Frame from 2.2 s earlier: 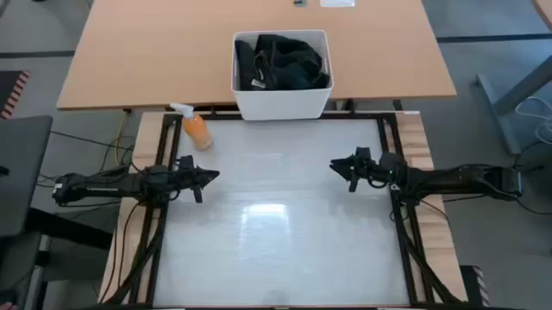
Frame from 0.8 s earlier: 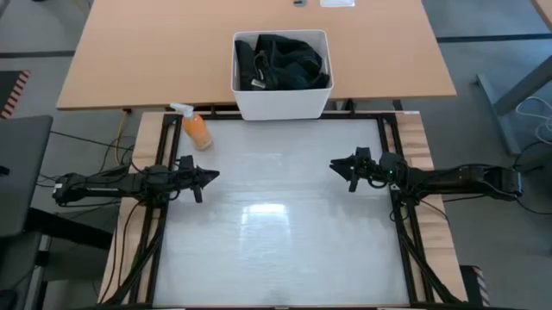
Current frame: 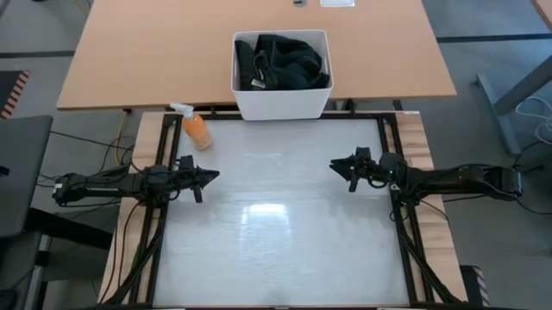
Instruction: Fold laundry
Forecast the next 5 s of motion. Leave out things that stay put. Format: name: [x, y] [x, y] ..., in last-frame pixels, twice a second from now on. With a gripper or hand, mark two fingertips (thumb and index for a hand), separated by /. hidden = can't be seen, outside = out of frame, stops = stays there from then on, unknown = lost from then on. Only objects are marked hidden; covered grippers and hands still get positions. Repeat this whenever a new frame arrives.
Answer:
left gripper: [219, 172]/[219, 174] [219, 172]/[219, 174] [219, 172]/[219, 174] [219, 171]/[219, 173] [219, 169]/[219, 171] [221, 166]/[221, 169] [240, 158]/[241, 162] [275, 115]/[279, 127] [282, 74]/[292, 87] [274, 68]/[284, 77] [272, 61]/[275, 65]
right gripper: [330, 161]/[329, 166] [330, 161]/[329, 166] [330, 161]/[329, 166] [331, 159]/[330, 164] [328, 156]/[327, 161] [312, 151]/[311, 158] [307, 153]/[307, 160] [305, 163]/[304, 171] stops
human hand: outside outside outside outside outside outside outside outside outside [246, 296]/[250, 269] [236, 301]/[236, 277]

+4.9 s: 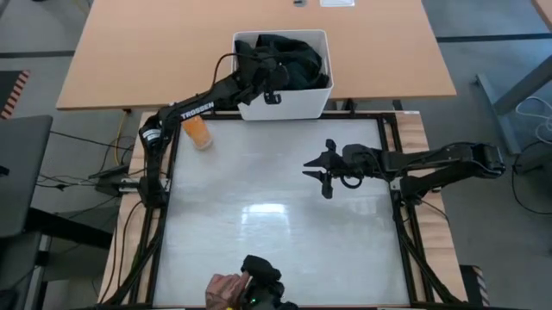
dark blue jeans: [281, 65] [270, 72] [241, 105] [231, 140] [253, 136] [254, 138] [254, 137] [253, 137] [253, 136] [255, 134] [271, 136]
left gripper: [276, 69]/[279, 72] [249, 47]/[251, 51] [214, 96]/[213, 99] [201, 195]/[199, 198] [244, 221]/[241, 223] [245, 220]/[244, 223] [248, 215]/[246, 220] [250, 209]/[248, 218] [252, 205]/[249, 215] [251, 198]/[249, 209] [242, 172]/[244, 182]
right gripper: [304, 164]/[302, 172] [304, 165]/[303, 173] [306, 156]/[305, 163] [307, 137]/[305, 143] [293, 138]/[291, 144] [299, 133]/[296, 139] [293, 119]/[291, 127] [287, 104]/[285, 114] [282, 93]/[279, 102] [277, 91]/[275, 96] [288, 105]/[287, 108]
human hand: [242, 299]/[247, 274] [223, 306]/[216, 283] outside outside outside outside outside outside outside outside outside

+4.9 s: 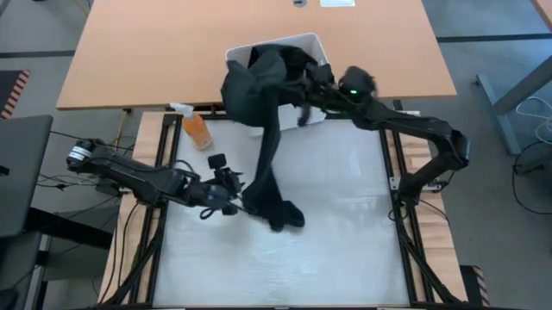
dark blue jeans: [262, 126] [305, 179] [325, 207] [328, 215] [326, 215] [325, 215] [321, 213] [323, 236] [328, 255] [321, 251] [317, 247]
white plastic basket: [281, 84] [282, 89] [283, 91] [283, 91] [283, 91] [282, 91] [281, 91] [274, 84] [275, 91] [277, 96] [277, 97]
black garment: [283, 77] [280, 83] [279, 86] [279, 86] [279, 86] [279, 86] [279, 85] [275, 82] [278, 89] [282, 90] [284, 90]
left gripper: [243, 173]/[244, 183] [240, 168]/[242, 178] [240, 166]/[242, 176] [243, 163]/[245, 172] [244, 151]/[248, 160] [248, 132]/[253, 143] [258, 132]/[264, 142] [248, 127]/[250, 132] [240, 125]/[242, 129] [235, 119]/[237, 123] [237, 125]/[238, 133]
right gripper: [278, 88]/[277, 91] [329, 171]/[330, 174] [338, 200]/[341, 203] [321, 184]/[324, 189] [307, 141]/[307, 151] [293, 127]/[291, 135] [288, 141]/[288, 145] [333, 211]/[334, 214] [328, 221]/[330, 223] [304, 191]/[305, 195] [303, 185]/[305, 193]

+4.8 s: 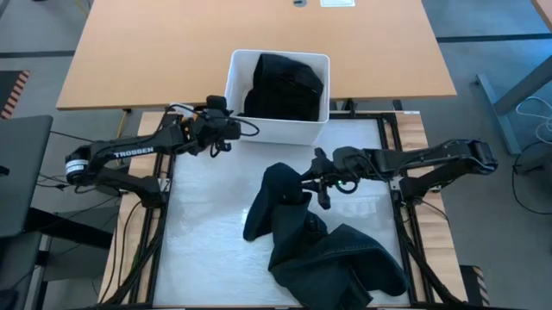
dark blue jeans: [317, 247] [315, 246] [315, 246] [315, 246] [315, 246] [313, 245] [292, 237] [260, 225] stops
left gripper: [234, 115]/[236, 121] [242, 146]/[241, 157] [261, 197]/[256, 209] [279, 244]/[270, 256] [288, 259]/[280, 267] [291, 257]/[287, 261] [274, 231]/[272, 234] [246, 200]/[246, 203] [245, 199]/[244, 202] [243, 199]/[242, 202] [237, 197]/[236, 200]
right gripper: [297, 178]/[299, 186] [315, 198]/[317, 208] [333, 229]/[336, 240] [343, 259]/[346, 270] [336, 269]/[338, 281] [339, 273]/[341, 285] [339, 263]/[340, 274] [324, 244]/[325, 255] [307, 244]/[310, 254] [312, 246]/[314, 253] [322, 240]/[324, 244]

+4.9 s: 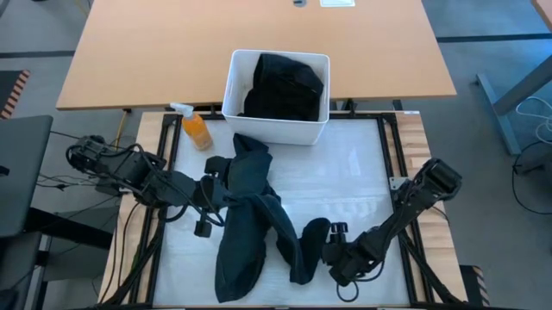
dark blue jeans: [260, 224] [259, 217] [258, 210] [247, 209] [241, 213] [246, 215] [275, 225] [282, 233] [275, 228] [268, 218] [264, 218]
left gripper: [241, 200]/[241, 202] [226, 191]/[225, 194] [210, 183]/[210, 185] [199, 192]/[199, 194] [197, 203]/[196, 205] [202, 221]/[200, 224] [226, 264]/[224, 266] [246, 254]/[243, 256] [247, 222]/[245, 225] [243, 182]/[240, 187] [243, 196]/[237, 205]
right gripper: [316, 248]/[317, 252] [339, 217]/[340, 221] [363, 187]/[363, 190] [371, 171]/[372, 174] [365, 174]/[366, 176] [361, 160]/[362, 163] [380, 138]/[381, 141] [382, 135]/[383, 138] [382, 139]/[383, 142] [380, 145]/[381, 148] [376, 145]/[378, 147]

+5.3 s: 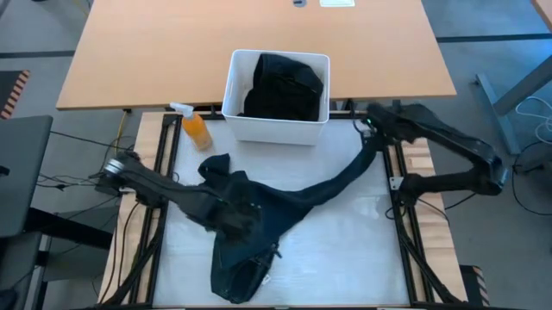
dark blue jeans: [263, 217] [269, 208] [269, 210] [265, 216] [263, 218] [262, 220] [265, 220] [267, 220] stops
left gripper: [256, 227]/[248, 239] [251, 232]/[244, 241] [242, 239]/[235, 246] [236, 246]/[230, 253] [233, 250]/[227, 257] [232, 254]/[226, 260] [228, 264]/[223, 271] [225, 275]/[219, 283] [222, 283]/[217, 292] [226, 282]/[221, 291] [230, 281]/[224, 291]
right gripper: [370, 139]/[373, 142] [361, 132]/[365, 133] [359, 120]/[363, 123] [352, 133]/[357, 142] [342, 145]/[347, 153] [332, 155]/[336, 161] [336, 165]/[339, 173] [339, 176]/[341, 185] [335, 193]/[336, 203] [300, 235]/[302, 246] [265, 276]/[268, 288]

